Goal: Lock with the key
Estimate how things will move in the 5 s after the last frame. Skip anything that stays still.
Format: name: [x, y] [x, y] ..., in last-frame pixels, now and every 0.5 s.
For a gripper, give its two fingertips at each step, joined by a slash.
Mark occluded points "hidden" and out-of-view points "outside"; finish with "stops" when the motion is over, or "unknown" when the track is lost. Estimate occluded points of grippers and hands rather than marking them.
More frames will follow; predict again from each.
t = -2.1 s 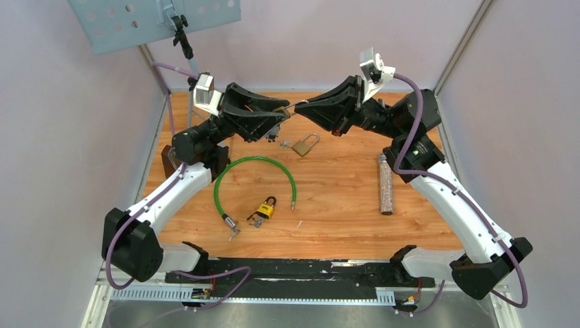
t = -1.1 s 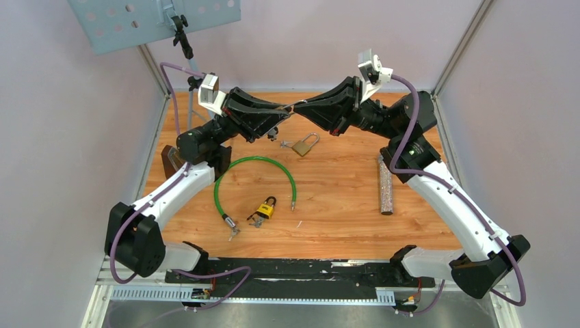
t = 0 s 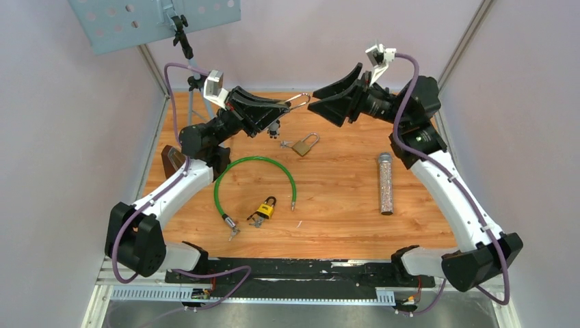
small brass padlock: [294, 102] [294, 115] [296, 124] [298, 123] [298, 121] [296, 121] [294, 120] [291, 118] [290, 117] [288, 112] [287, 103]
key with grey figurine keychain: [275, 127] [271, 135] [269, 140] [271, 140] [272, 139] [271, 138] [270, 137] [269, 135] [269, 135] [269, 131] [269, 128]
robot's left gripper: [288, 104]/[288, 104] [290, 115]/[290, 115] [291, 123]/[291, 123] [293, 123]/[293, 123] [293, 121]/[293, 121] [292, 121]/[292, 121] [292, 120]/[292, 120] [292, 119]/[292, 119] [291, 118]/[291, 118] [291, 116]/[292, 116] [284, 104]/[284, 104]
robot's right gripper: [309, 104]/[313, 93] [318, 113]/[323, 105] [312, 117]/[314, 115] [313, 115]/[317, 113] [313, 118]/[316, 115] [307, 124]/[307, 123] [305, 121]/[305, 121] [302, 119]/[302, 119] [297, 120]/[298, 120] [302, 121]/[304, 119] [309, 113]/[319, 110]

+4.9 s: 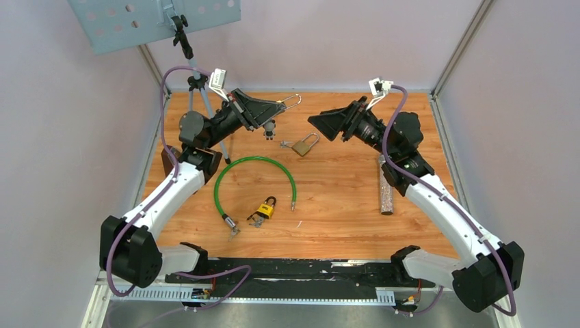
small brass padlock: [287, 103] [286, 102] [285, 103] [284, 105] [288, 114] [290, 123] [300, 124] [316, 119] [337, 145] [337, 171] [337, 169]
key with grey figurine keychain: [269, 128] [270, 127] [271, 127] [270, 122] [276, 134] [276, 141] [278, 148] [279, 150] [304, 158] [324, 162] [326, 165]
robot's left gripper: [285, 104]/[285, 104] [283, 101]/[283, 101] [284, 102]/[284, 102] [281, 101]/[281, 101] [283, 117]/[282, 123] [283, 131]/[281, 137] [284, 136]/[284, 136] [279, 149]/[279, 149] [316, 155]/[316, 155] [332, 154]/[332, 154] [322, 161]/[332, 160]
robot's right gripper: [309, 118]/[320, 114] [299, 90]/[302, 91] [287, 90]/[288, 90] [287, 90]/[288, 90] [289, 101]/[290, 101] [290, 110]/[290, 109] [291, 115]/[291, 115] [310, 98]/[310, 97] [337, 142]/[338, 142] [337, 164]/[338, 164] [335, 156]/[345, 163]

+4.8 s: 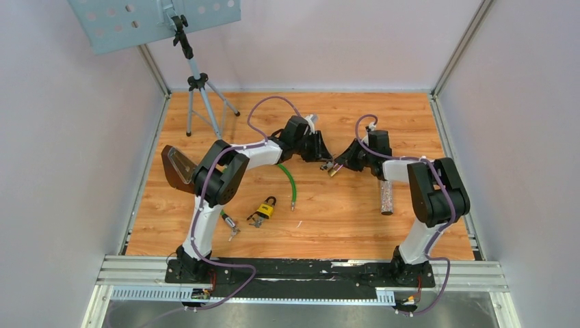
yellow padlock: [266, 208] [266, 208] [266, 208] [266, 208] [266, 208] [266, 208] [266, 208] [266, 210] [272, 185] [274, 164] [277, 158]
bunch of silver keys: [256, 222] [256, 222] [256, 222] [256, 222] [256, 222] [256, 222] [256, 222] [256, 222] [266, 195] [270, 179] [272, 172]
robot's left gripper: [327, 160]/[332, 159] [305, 149]/[322, 149] [267, 140]/[291, 142] [224, 148]/[251, 147] [206, 169]/[233, 167] [194, 179]/[221, 174] [196, 182]/[222, 177] [199, 185]/[224, 180] [217, 185]/[240, 185] [261, 166]/[279, 177] [266, 150]/[282, 159]
robot's right gripper: [335, 160]/[337, 161] [344, 149]/[358, 158] [320, 153]/[337, 158] [269, 175]/[290, 180] [258, 198]/[281, 210] [262, 204]/[279, 213] [262, 209]/[276, 217] [266, 206]/[277, 211] [272, 188]/[282, 194] [270, 154]/[280, 162] [276, 150]/[284, 159]

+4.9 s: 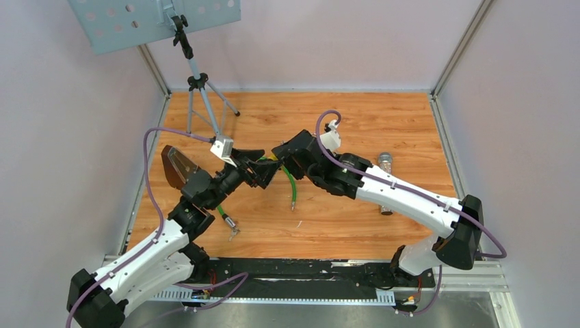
yellow padlock: [276, 159] [279, 157] [279, 156] [280, 156] [280, 156] [281, 155] [280, 158] [287, 163] [291, 169] [293, 174] [292, 174]
bunch of silver keys: [272, 172] [274, 174] hidden hidden hidden hidden [271, 178] hidden hidden [273, 184] [272, 182]
robot's left gripper: [265, 151]/[281, 160] [272, 149]/[283, 154] [277, 150]/[287, 154] [276, 154]/[289, 159] [276, 151]/[287, 155] [285, 154]/[288, 155] [279, 162]/[284, 164] [282, 162]/[286, 166] [291, 174]/[292, 178] stops
robot's right gripper: [275, 151]/[284, 160] [279, 147]/[285, 158] [280, 148]/[286, 158] [281, 147]/[286, 157] [281, 147]/[286, 158] [282, 147]/[288, 158] [291, 151]/[309, 170] [309, 166]/[319, 163] [308, 175]/[317, 169] [311, 189]/[316, 180] [306, 185]/[308, 181]

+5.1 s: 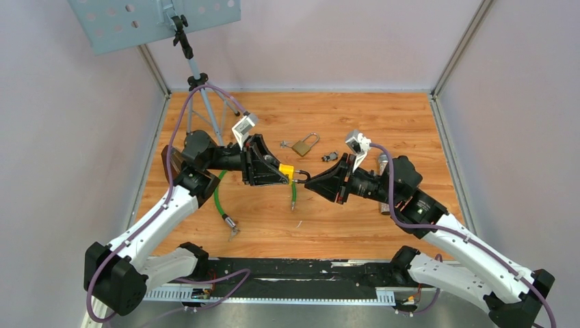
yellow padlock: [292, 174] [291, 174] [287, 173] [289, 174] [290, 168] [288, 161] [282, 155] [282, 153] [283, 155] [285, 156] [298, 162]
bunch of silver keys: [272, 182] hidden [268, 181] hidden hidden [273, 171] [268, 169] [269, 169] [270, 169] [268, 171] [282, 172]
robot's left gripper: [291, 174]/[289, 179] [290, 174]/[289, 179] [289, 174]/[287, 180] [292, 176]/[290, 181] [300, 169]/[299, 173] [287, 155]/[288, 156] [280, 149]/[279, 149] [283, 149]/[282, 148] [284, 150]/[283, 150] [283, 152]/[280, 155] [282, 161]/[286, 173]
robot's right gripper: [305, 184]/[306, 182] [304, 181]/[306, 178] [298, 179]/[299, 178] [293, 181]/[293, 180] [303, 180]/[305, 178] [306, 163]/[314, 162] [297, 155]/[303, 155] [295, 149]/[298, 150] [288, 154]/[290, 154] [293, 152]/[294, 152] [312, 156]/[313, 155]

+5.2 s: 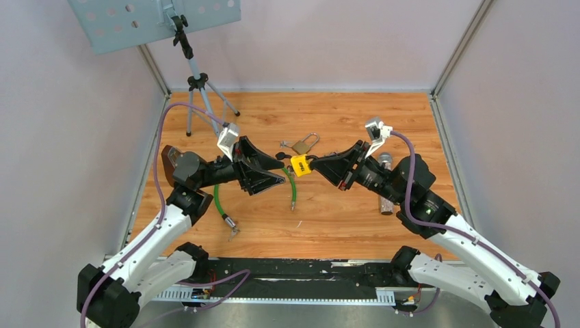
yellow padlock: [304, 164] [294, 168] [293, 169] [296, 166] [315, 154] [330, 159] [352, 194] [356, 199] stops
bunch of silver keys: [288, 173] [280, 181] [279, 181] [281, 181] [285, 178] [299, 186] [336, 214] [347, 222] stops
robot's left gripper: [283, 164]/[285, 177] [289, 168]/[287, 176] [288, 176]/[284, 187] [289, 177]/[288, 180] [286, 176]/[285, 179] [304, 183]/[305, 185] [341, 211]/[344, 212] [351, 215]/[354, 217] [335, 202]/[350, 213] [291, 179]/[315, 188] [239, 189]/[265, 191]
robot's right gripper: [311, 162]/[311, 162] [300, 164]/[301, 164] [300, 164]/[301, 163] [300, 164]/[301, 163] [327, 149]/[328, 148] [337, 161]/[339, 161] [358, 192]/[359, 193] [359, 199]/[360, 199] [357, 200]/[364, 208] [361, 179]/[373, 190] [308, 181]/[326, 186]

